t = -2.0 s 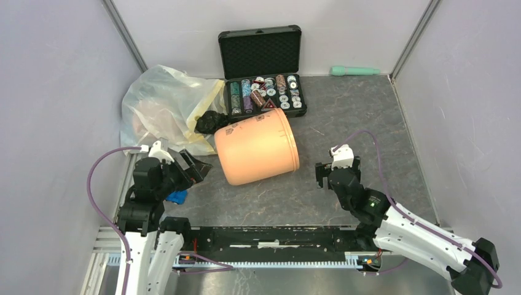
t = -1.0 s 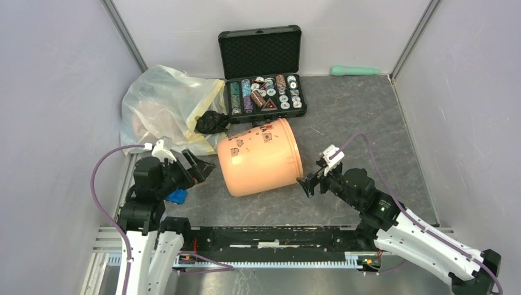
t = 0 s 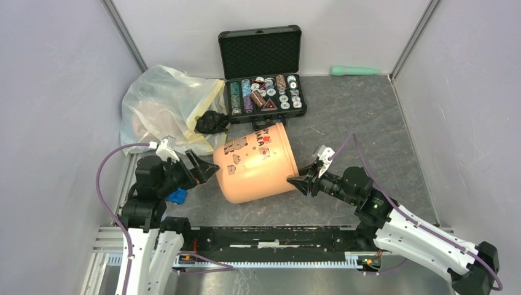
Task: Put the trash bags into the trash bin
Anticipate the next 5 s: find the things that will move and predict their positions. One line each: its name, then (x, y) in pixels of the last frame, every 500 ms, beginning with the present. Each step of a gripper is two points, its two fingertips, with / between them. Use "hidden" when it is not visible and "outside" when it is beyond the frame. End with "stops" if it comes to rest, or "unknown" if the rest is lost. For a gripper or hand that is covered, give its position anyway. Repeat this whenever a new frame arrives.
orange trash bin: (256, 163) (325, 147) (357, 168) (372, 174) (373, 174) (374, 174) (363, 163) (332, 141) (308, 129) stops
robot's right gripper: (288, 178)/(292, 172) (301, 149)/(304, 146) (296, 149)/(298, 147) (317, 143)/(344, 132) (329, 154)/(356, 151) (329, 166)/(341, 164) (326, 159)/(328, 159) (296, 142)/(298, 142) (265, 135)/(275, 130) (277, 131)/(298, 118) (309, 156)/(332, 144)

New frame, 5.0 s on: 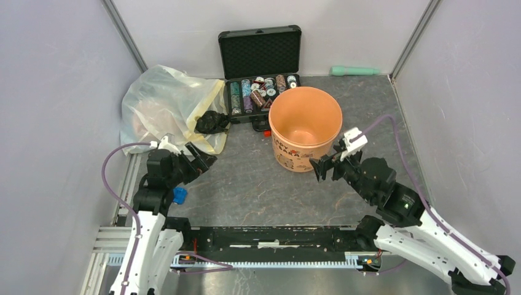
orange trash bin: (304, 129) (305, 128) (312, 121) (317, 114) stops
black trash bag: (212, 122) (212, 122) (213, 122) (213, 122) (215, 123) (216, 122) (219, 135) (218, 137) (221, 136) (228, 144) (247, 166)
robot's left gripper: (200, 168)/(215, 158) (202, 160)/(215, 149) (201, 155)/(213, 143) (207, 143)/(220, 133) (209, 134)/(223, 126) (219, 126)/(219, 126) (225, 125)/(225, 125) (208, 144)/(225, 138) (205, 145)/(226, 143) (221, 142)/(221, 142) (259, 167)/(259, 167)
robot's right gripper: (310, 158)/(332, 146) (302, 175)/(322, 168) (306, 160)/(328, 158) (314, 146)/(337, 146) (320, 149)/(343, 147) (321, 158)/(344, 154) (317, 167)/(338, 160) (310, 176)/(329, 166) (311, 178)/(330, 168) (312, 178)/(331, 168) (306, 182)/(322, 172)

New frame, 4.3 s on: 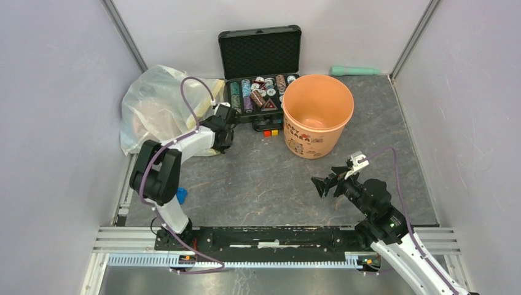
black trash bag: (221, 136) (241, 158) (260, 180) (273, 194) (273, 194) (274, 193) (275, 192) (281, 188) (284, 188) (283, 186) (286, 182)
robot's left gripper: (218, 141)/(224, 141) (242, 151)/(242, 151) (265, 191)/(265, 191) (264, 197)/(264, 197) (264, 196)/(264, 196) (265, 198)/(265, 198) (266, 199)/(266, 199) (261, 195)/(270, 203) (259, 196)/(266, 201) (262, 194)/(262, 194) (260, 193)/(260, 193)
robot's right gripper: (311, 178)/(330, 168) (310, 179)/(329, 170) (296, 194)/(305, 183) (294, 194)/(303, 187) (289, 195)/(297, 191) (287, 194)/(290, 193) (287, 193)/(291, 192) (295, 184)/(295, 184) (299, 186)/(299, 186) (300, 186)/(300, 186) (311, 162)/(311, 162)

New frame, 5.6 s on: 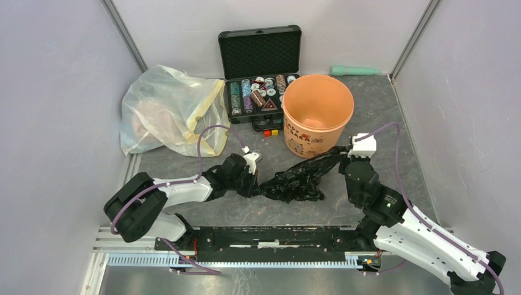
black trash bag: (300, 178) (295, 176) (290, 174) (288, 176) (288, 177) (288, 178) (288, 179) (288, 179) (283, 172) (277, 169) (276, 174)
robot's left gripper: (260, 192)/(260, 192) (252, 181)/(252, 181) (247, 182)/(247, 182) (246, 189)/(246, 189) (245, 190)/(245, 190) (245, 191)/(245, 191) (245, 191)/(245, 191) (245, 191)/(245, 191) (236, 184)/(236, 184) (223, 177)/(223, 177) (226, 179)/(226, 179)
robot's right gripper: (347, 148)/(347, 148) (367, 149)/(367, 149) (336, 151)/(352, 149) (298, 189)/(313, 178) (292, 193)/(305, 183) (299, 186)/(308, 181) (296, 189)/(302, 186) (299, 189)/(300, 189) (315, 180)/(315, 180) (341, 169)/(341, 169) (320, 172)/(330, 169)

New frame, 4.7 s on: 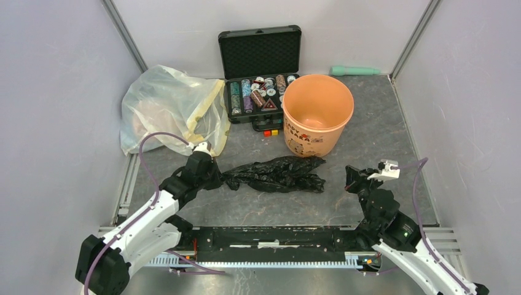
black trash bag: (276, 174) (275, 174) (275, 174) (281, 174) (290, 172) (284, 174) (280, 180) (276, 176) (272, 178) (267, 182) (266, 185)
robot's left gripper: (224, 178)/(224, 178) (227, 179)/(227, 179) (228, 179)/(228, 179) (228, 179)/(228, 179) (226, 178)/(226, 178) (223, 178)/(223, 178) (223, 166)/(223, 166) (215, 142)/(235, 137) (231, 165)/(246, 166) (256, 183)/(265, 189) (271, 197)/(280, 209)
robot's right gripper: (347, 166)/(347, 166) (300, 187)/(315, 177) (297, 188)/(301, 184) (322, 165)/(322, 165) (356, 159)/(356, 159) (361, 159)/(361, 159) (319, 166)/(338, 161) (295, 195)/(309, 187) (268, 218)/(276, 203) (282, 200)/(295, 184) (297, 195)/(313, 182)

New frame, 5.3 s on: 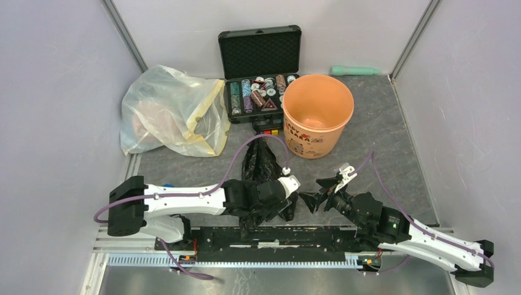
black trash bag: (265, 184) (265, 184) (260, 179) (243, 175) (232, 174) (233, 175) (238, 176) (243, 178) (260, 180) (268, 180) (268, 179)
robot's left gripper: (267, 198)/(276, 210) (270, 203)/(270, 203) (260, 179)/(260, 179) (237, 163)/(237, 163) (233, 163)/(233, 163) (232, 163)/(232, 163) (233, 161)/(233, 161) (222, 155)/(222, 155) (223, 154)/(223, 154) (241, 156)/(241, 156) (258, 155)/(258, 155)
robot's right gripper: (299, 193)/(315, 181) (299, 196)/(315, 183) (287, 208)/(297, 186) (280, 205)/(288, 183) (270, 202)/(280, 184) (251, 196)/(262, 179) (255, 185)/(265, 175) (273, 181)/(273, 181) (302, 184)/(302, 184) (310, 184)/(323, 179) (293, 198)/(301, 187)

